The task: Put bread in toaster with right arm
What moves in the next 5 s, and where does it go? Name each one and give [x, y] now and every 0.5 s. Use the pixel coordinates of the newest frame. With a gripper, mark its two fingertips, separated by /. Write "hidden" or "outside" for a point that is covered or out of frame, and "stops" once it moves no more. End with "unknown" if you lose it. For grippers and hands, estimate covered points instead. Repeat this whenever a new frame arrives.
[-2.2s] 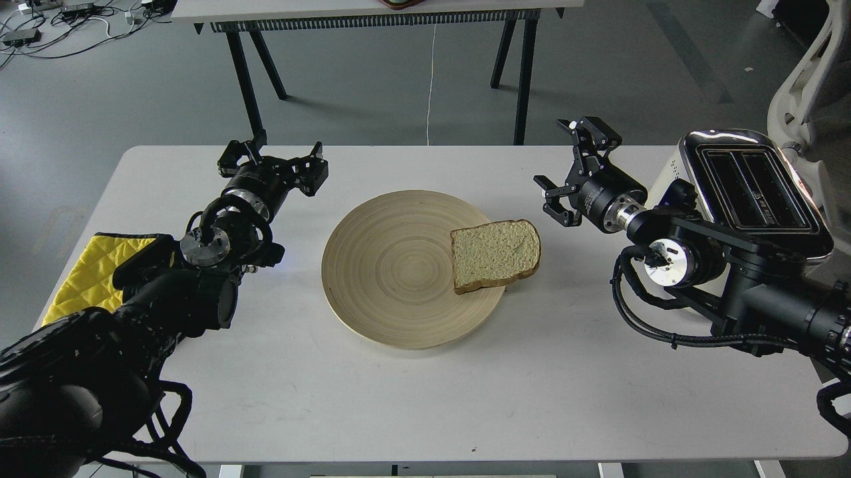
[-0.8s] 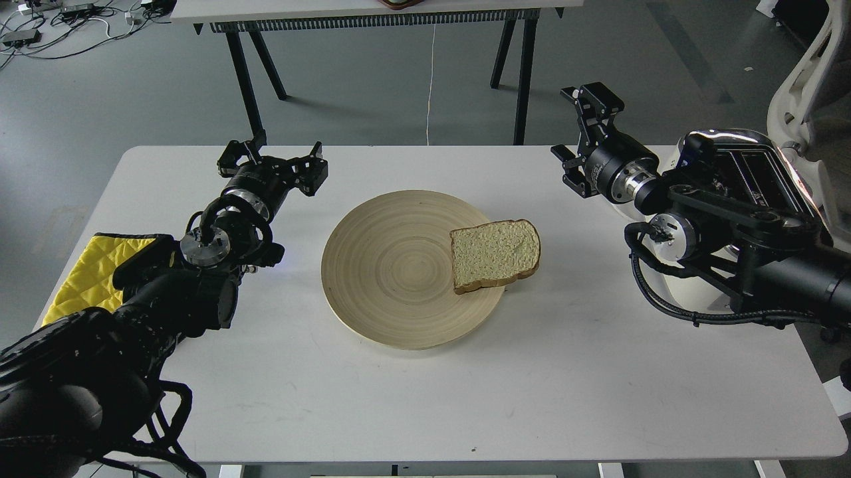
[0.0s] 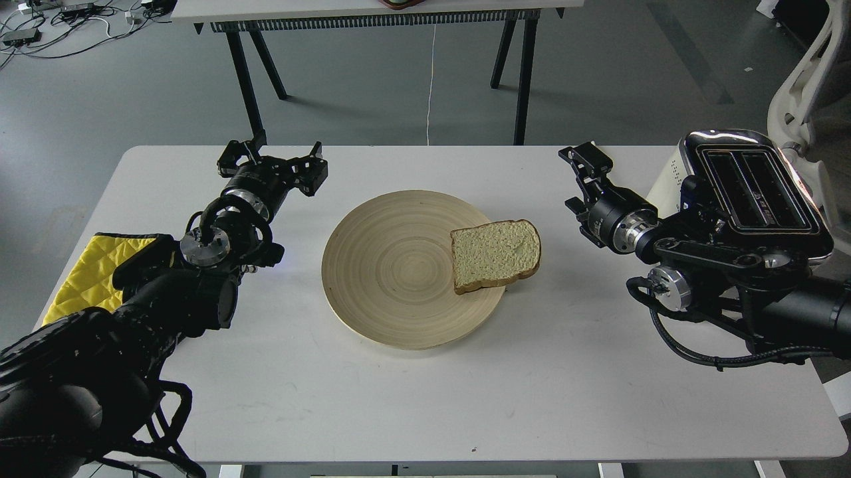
slice of bread: [495, 255] [495, 255] [494, 255] [492, 255] [488, 255] [486, 254] [484, 246] [485, 202] [544, 102] [671, 39] [789, 44]
robot's right gripper: [563, 156]/[569, 201] [538, 192]/[547, 232] [525, 216]/[534, 243] [520, 221]/[527, 243] [520, 225]/[525, 239] [521, 227]/[524, 236] [519, 221]/[521, 227] [512, 178]/[513, 184] [572, 65]/[572, 70] outside outside

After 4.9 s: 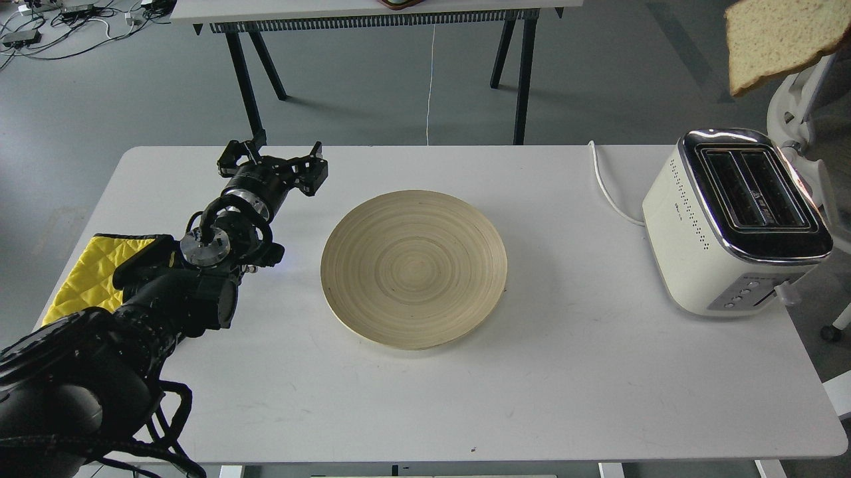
slice of bread: [787, 35] [798, 89] [807, 139] [806, 147] [794, 154] [781, 166] [771, 173] [748, 184] stops
robot's right gripper: outside [848, 50]/outside outside outside [844, 107]/[849, 111] [827, 118]/[833, 121] [810, 128]/[821, 135] [789, 127]/[834, 155] [751, 57]/[774, 103] [679, 13]/[668, 78] [637, 49]/[604, 109]

